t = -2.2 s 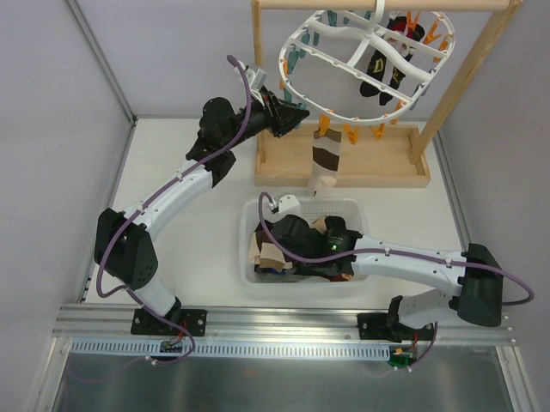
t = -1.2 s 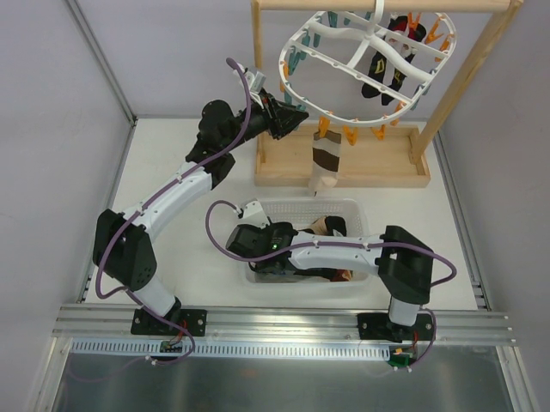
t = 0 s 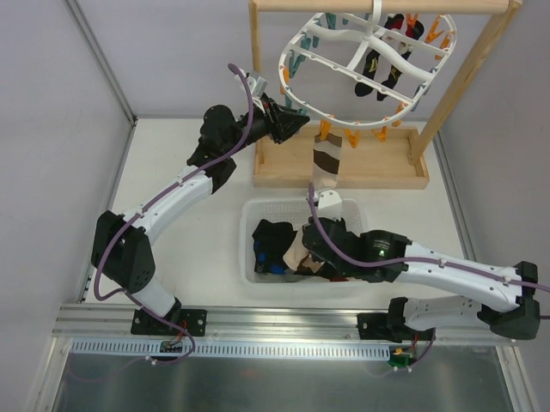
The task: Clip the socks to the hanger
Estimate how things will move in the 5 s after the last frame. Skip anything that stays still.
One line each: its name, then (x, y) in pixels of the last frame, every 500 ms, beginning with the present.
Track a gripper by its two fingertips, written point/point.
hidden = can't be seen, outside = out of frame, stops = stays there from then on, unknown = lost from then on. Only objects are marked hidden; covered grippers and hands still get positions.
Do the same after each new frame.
brown and beige striped sock: (301, 252) (288, 259) (280, 258) (278, 256) (278, 254) hidden hidden (294, 250) (346, 250) (334, 255) (312, 260)
robot's right gripper: (312, 238)/(312, 238) (294, 250)/(294, 250) (273, 240)/(273, 240) (269, 243)/(285, 237) (274, 253)/(293, 238) (257, 267)/(272, 249) (274, 250)/(276, 248) (308, 235)/(309, 234) (376, 218)/(377, 218) (299, 234)/(300, 233) (274, 241)/(274, 241)

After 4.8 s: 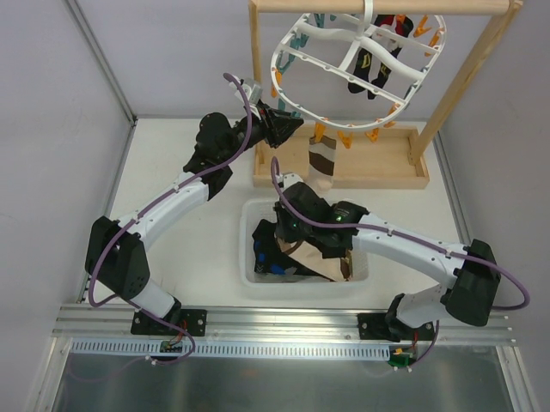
brown and beige striped sock: (313, 258) (312, 263) (312, 263) (308, 263) (305, 261) (303, 260) (295, 263) (282, 261) (289, 255) (298, 255) (301, 254)
black sock with white stripes: (332, 239) (332, 239) (332, 239) (332, 239) (332, 239) (332, 239) hidden hidden hidden hidden (330, 252)
robot's right gripper: (278, 233)/(278, 233) (270, 248)/(270, 247) (262, 248)/(279, 233) (276, 257)/(293, 244) (281, 247)/(286, 244) (278, 243)/(278, 243) (255, 251)/(255, 251) (247, 244)/(247, 244) (293, 243)/(293, 243) (323, 238)/(323, 238) (312, 230)/(340, 230)

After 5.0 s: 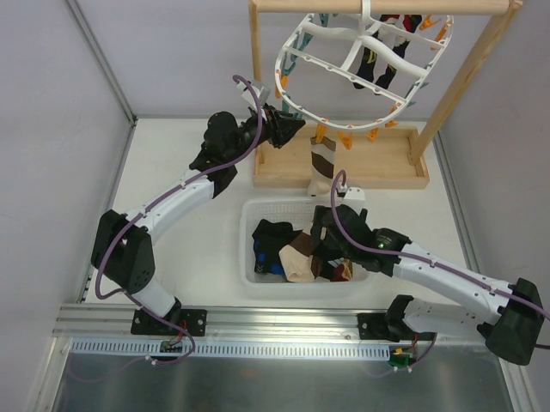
brown and beige striped sock: (301, 254) (301, 253) (302, 253) (302, 252) (302, 251) (298, 231) (297, 210) (307, 228) (309, 251) stops
white round clip hanger: (363, 64) (363, 64) (363, 64) (363, 64) (363, 64) (353, 64) (348, 63) (350, 63) stops
black sock with white stripes: (330, 252) (330, 252) (330, 252) (330, 252) (330, 252) (325, 244) (320, 216) (332, 231) (332, 251) stops
robot's left gripper: (300, 119)/(304, 122) (300, 119)/(304, 122) (301, 119)/(305, 122) (301, 119)/(305, 122) (302, 119)/(306, 122) (308, 121)/(311, 124) (311, 119)/(313, 122) stops
robot's right gripper: (313, 230)/(340, 231) (317, 234)/(343, 231) (322, 222)/(341, 224) (324, 224)/(331, 225) (326, 222)/(326, 222) (307, 201)/(307, 201) (300, 178)/(300, 178) (311, 193)/(311, 193) (317, 224)/(332, 225) (322, 214)/(341, 219) (319, 222)/(332, 229)

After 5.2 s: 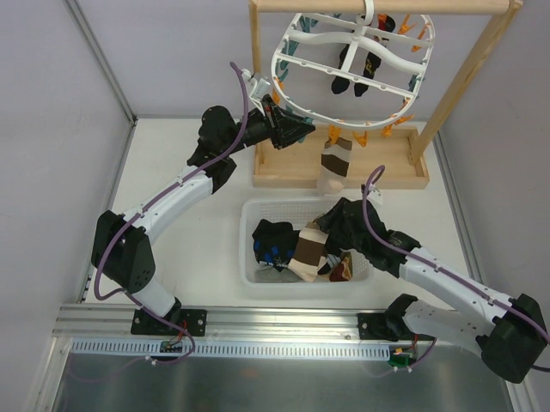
brown and beige striped sock: (309, 251) (308, 246) (306, 234) (305, 212) (305, 202) (306, 197) (309, 194) (311, 191) (312, 189) (316, 187) (316, 186)
robot's right gripper: (318, 220)/(329, 226) (322, 224)/(322, 224) (306, 199)/(306, 199) (297, 167)/(297, 167) (299, 156)/(299, 156) (300, 149)/(300, 149) (307, 144)/(307, 144) (308, 142)/(308, 142) (312, 140)/(312, 140) (316, 136)/(316, 136) (316, 135)/(316, 135)

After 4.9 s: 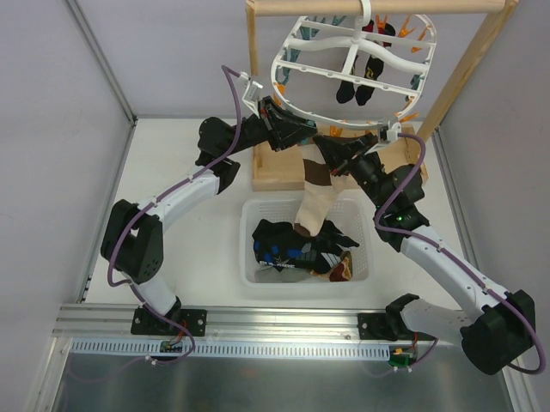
brown and beige striped sock: (316, 186) (313, 185) (310, 177) (309, 167) (307, 167) (307, 167) hidden hidden (309, 162) stops
robot's left gripper: (316, 125)/(317, 129) (316, 127)/(318, 141) (305, 124)/(309, 138) (287, 127)/(301, 138) (263, 148)/(279, 156) (251, 194)/(267, 201) (244, 212)/(261, 218) (245, 215)/(261, 220) (246, 213)/(263, 218) (245, 211)/(266, 218) (235, 197)/(260, 199)
robot's right gripper: (316, 135)/(316, 135) (315, 135)/(315, 135) (314, 132)/(321, 129) (330, 148)/(357, 135) (349, 182)/(379, 174) (319, 202)/(335, 194) (296, 185)/(303, 182) (309, 161)/(317, 159) (303, 179)/(318, 172) (310, 199)/(339, 181) (336, 212)/(368, 201)

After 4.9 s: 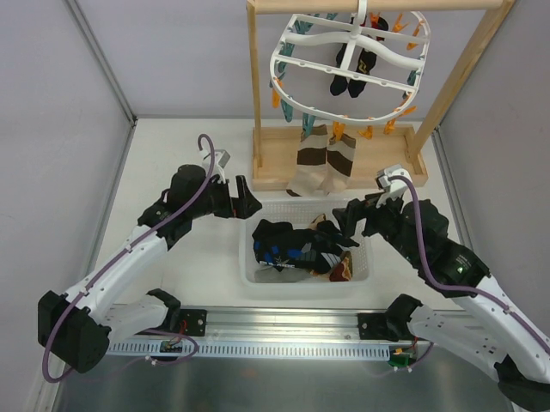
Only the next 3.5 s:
robot's left gripper: (236, 200)/(261, 204) (226, 191)/(252, 193) (210, 200)/(237, 202) (205, 200)/(233, 202) (203, 200)/(231, 202) stops
robot's right gripper: (334, 209)/(365, 196) (336, 234)/(365, 226) (333, 233)/(361, 223) (328, 228)/(357, 217) (329, 227)/(358, 216) (332, 225)/(361, 215) stops

